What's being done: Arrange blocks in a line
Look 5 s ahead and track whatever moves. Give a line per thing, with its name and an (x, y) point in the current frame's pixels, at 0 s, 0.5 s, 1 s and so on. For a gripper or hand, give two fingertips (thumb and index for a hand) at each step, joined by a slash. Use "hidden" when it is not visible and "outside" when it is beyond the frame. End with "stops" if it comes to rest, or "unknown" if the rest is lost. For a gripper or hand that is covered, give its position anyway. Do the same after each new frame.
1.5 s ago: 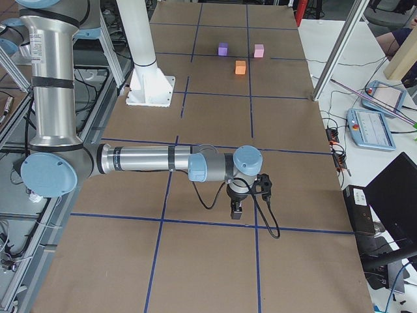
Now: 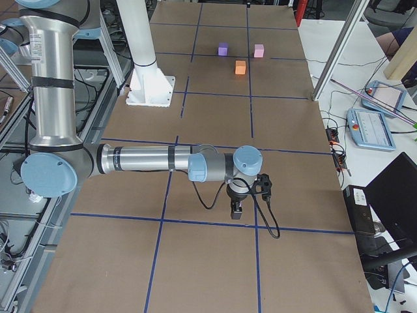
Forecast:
orange block: (240, 68) (240, 68) (240, 68) (240, 68) (241, 68) (241, 66) (242, 65) (242, 54) (241, 44) (239, 45) (239, 48)
right gripper: (248, 8)/(248, 3) (246, 30)/(246, 24) (243, 51)/(243, 45) (241, 62)/(242, 56) (240, 68)/(241, 62) (241, 68)/(241, 62) (241, 67)/(242, 62) (241, 57)/(241, 52) (240, 47)/(240, 42) (237, 48)/(238, 44) (238, 50)/(239, 46)

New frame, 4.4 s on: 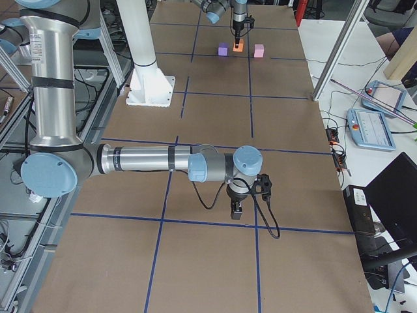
person's hand: outside outside outside outside outside outside (405, 25)/(401, 27) (400, 27)/(397, 30) (393, 31)/(390, 34) (386, 34)/(383, 38) (384, 35)/(381, 39)

